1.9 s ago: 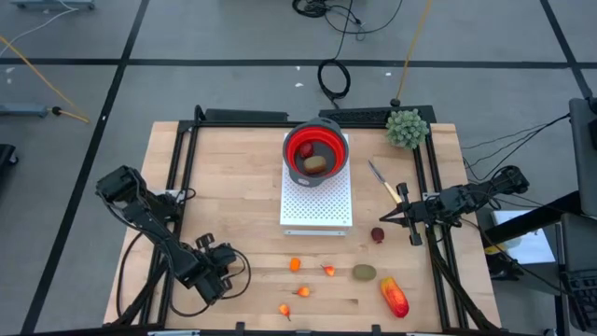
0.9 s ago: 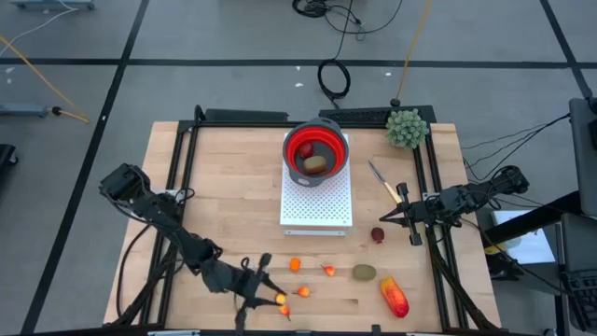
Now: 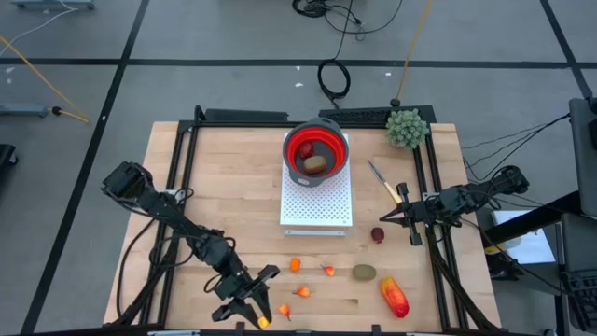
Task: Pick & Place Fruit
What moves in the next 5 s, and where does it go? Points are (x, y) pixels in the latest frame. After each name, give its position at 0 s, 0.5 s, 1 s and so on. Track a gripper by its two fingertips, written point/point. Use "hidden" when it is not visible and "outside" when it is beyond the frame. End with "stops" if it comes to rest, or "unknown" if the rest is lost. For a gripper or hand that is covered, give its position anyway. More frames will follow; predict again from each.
yellow-red cherry: (263, 322) (284, 289) (290, 254) (297, 240) (310, 215) (311, 180) (309, 144) (305, 147) (306, 150) stops
robot's left gripper: (269, 325)/(262, 331) (290, 287)/(285, 296) (296, 243)/(295, 250) (301, 238)/(303, 245) (314, 211)/(317, 218) (316, 166)/(320, 173) (310, 140)/(314, 145) (306, 144)/(310, 149) (308, 149)/(312, 154) stops

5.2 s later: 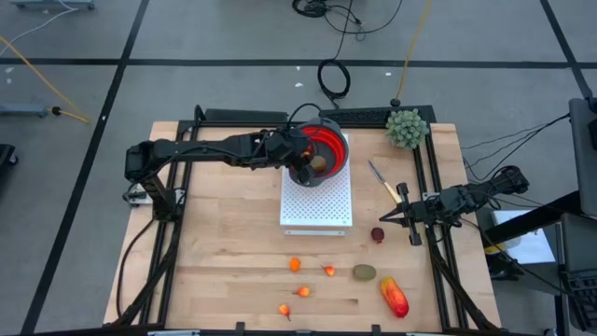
robot's left gripper: (307, 148)/(313, 156) (307, 148)/(314, 157) (307, 147)/(313, 157) (310, 175)/(312, 183) (311, 184)/(311, 185) (309, 193)/(309, 193) (306, 214)/(306, 214) (299, 243)/(299, 243) (295, 258)/(295, 258) stops

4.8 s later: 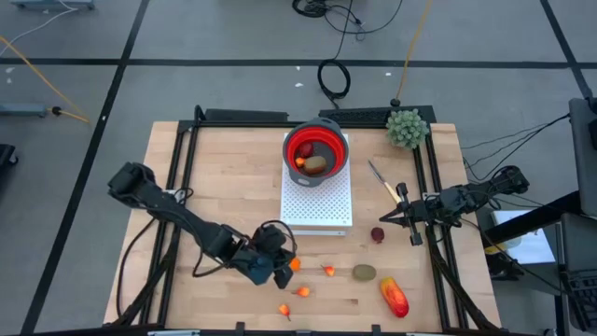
robot's left gripper: (296, 255)/(296, 255) (298, 266)/(298, 266) (295, 264)/(295, 264) (295, 262)/(296, 262) (293, 259)/(299, 265) (292, 257)/(302, 268) stops

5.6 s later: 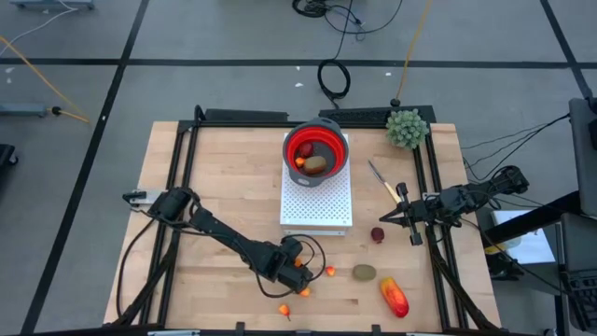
small orange fruit: (295, 264) (295, 264) (295, 265) hidden hidden (308, 285) (305, 323) (297, 334) (316, 323) (324, 300) (309, 264)
robot's left gripper: (289, 258)/(303, 269) (291, 258)/(301, 266) (292, 262)/(298, 267) (291, 270)/(295, 276) (295, 266)/(298, 274) (312, 280)/(312, 290) (313, 321)/(308, 331) outside (324, 321)/(320, 332) (331, 302)/(330, 312) (312, 264)/(312, 273)

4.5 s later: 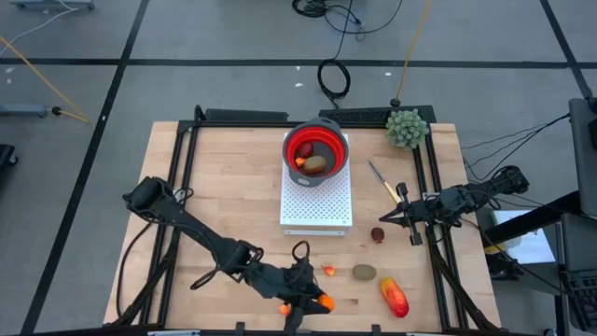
small orange fruit: (326, 302) (309, 267) (301, 228) (306, 174) (306, 145) (307, 143) (310, 145) (310, 147) (310, 148) (313, 148) (317, 148)
robot's left gripper: (331, 302)/(331, 312) (312, 265)/(312, 275) (307, 223)/(309, 232) (307, 169)/(312, 176) (307, 141)/(313, 146) (308, 140)/(313, 145) (310, 144)/(316, 149) (310, 145)/(316, 150) (310, 146)/(315, 151) (307, 144)/(316, 153) (306, 139)/(316, 151)

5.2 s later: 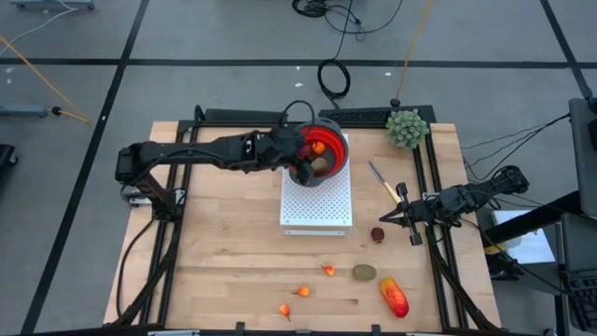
robot's left gripper: (307, 144)/(317, 156) (310, 191)/(316, 207) (302, 230)/(307, 247) (289, 254)/(297, 269) (287, 268)/(296, 281) (282, 280)/(293, 291) (275, 296)/(288, 304) (276, 294)/(281, 311) (287, 292)/(282, 310) (290, 301)/(282, 317) (290, 304)/(281, 319)

